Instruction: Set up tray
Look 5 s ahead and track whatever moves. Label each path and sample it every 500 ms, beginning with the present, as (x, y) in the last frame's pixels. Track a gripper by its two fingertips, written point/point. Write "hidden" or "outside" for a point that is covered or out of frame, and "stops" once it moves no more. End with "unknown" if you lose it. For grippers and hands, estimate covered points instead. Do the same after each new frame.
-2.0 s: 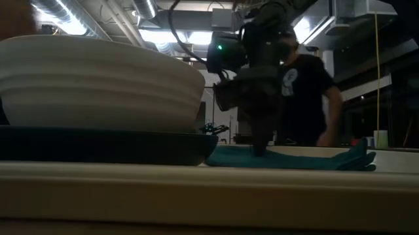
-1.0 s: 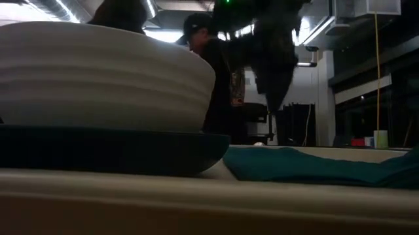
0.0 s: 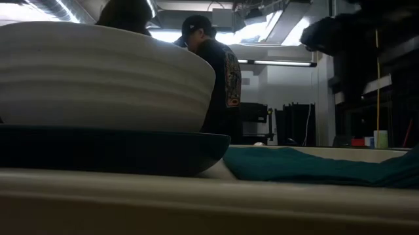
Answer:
teal cloth napkin: (323, 168) (323, 168) (323, 168) (317, 166) (307, 164) (298, 162) (315, 163) (335, 163) (350, 164) stops
beige tray: (209, 193) (209, 193) (209, 193) (209, 190) (209, 187) (209, 183) stops
robot's right gripper: outside/(356, 113) outside/(394, 161) outside/(365, 154) outside/(366, 164) outside/(356, 177) (384, 176)/(378, 173) (415, 180)/(411, 178) outside outside outside outside

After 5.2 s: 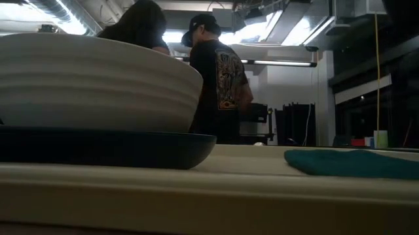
robot's left gripper: outside outside outside outside (157, 2)/(157, 2) (160, 3)/(160, 3) (160, 2)/(162, 3) stops
robot's right gripper: outside outside/(389, 41) (274, 59)/(287, 56) (269, 107)/(280, 103) (276, 129)/(288, 127) (272, 133)/(283, 132) (274, 148)/(284, 145) (275, 151)/(283, 150) (280, 155)/(288, 154) (284, 160)/(290, 159) (286, 160)/(288, 160)

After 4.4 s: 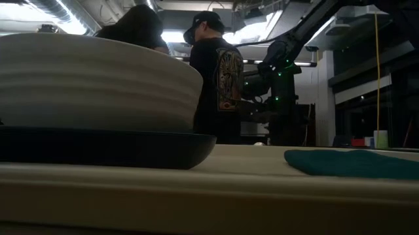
orange-handled utensil: hidden hidden (283, 140) (275, 97) (272, 29) (280, 12) (295, 11) (312, 8) (317, 7) (316, 8) (325, 4)
robot's left gripper: (161, 0)/(164, 1) (161, 0)/(164, 1) outside/(165, 1) outside/(165, 1) outside outside outside outside outside outside outside
robot's right gripper: (284, 160)/(290, 159) (286, 160)/(288, 160) (281, 145)/(282, 145) (275, 104)/(275, 105) (250, 2)/(249, 7) outside outside outside outside outside outside

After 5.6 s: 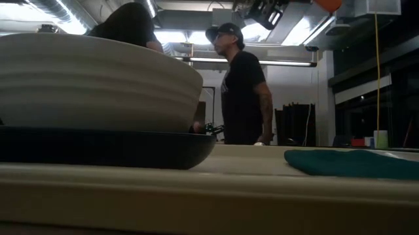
orange-handled utensil: (328, 3) (328, 4) (255, 13) (164, 25) (202, 40) (213, 39) (228, 41) (252, 31) (293, 31) (375, 28) hidden
robot's right gripper: outside outside outside outside outside (270, 21)/(266, 37) outside/(263, 19) (363, 67)/(356, 82) (389, 66)/(390, 72) (372, 31)/(370, 42) (397, 42)/(394, 50)

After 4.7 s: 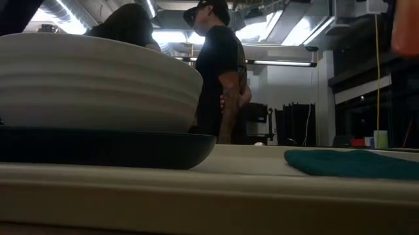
robot's right gripper: (389, 44)/(387, 52) (396, 40)/(393, 48) (397, 39)/(393, 48) (396, 37)/(391, 46) stops

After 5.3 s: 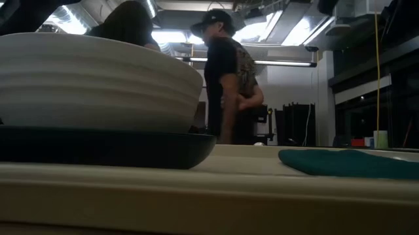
orange-handled utensil: hidden hidden (313, 119) (329, 109) (350, 98) (370, 86) (360, 63) (357, 56) (360, 46) (337, 43) (358, 38)
robot's left gripper: outside outside (397, 62)/(397, 62) (385, 34)/(385, 34) (377, 19)/(377, 19) outside outside outside outside outside outside
robot's right gripper: (395, 35)/(388, 44) (400, 35)/(391, 44) (401, 34)/(391, 44) (401, 35)/(391, 44) (401, 35)/(390, 44) (397, 34)/(387, 43) (413, 64)/(399, 78) (373, 70)/(365, 84) (367, 65)/(359, 80) (375, 69)/(373, 71) (376, 69)/(373, 76)

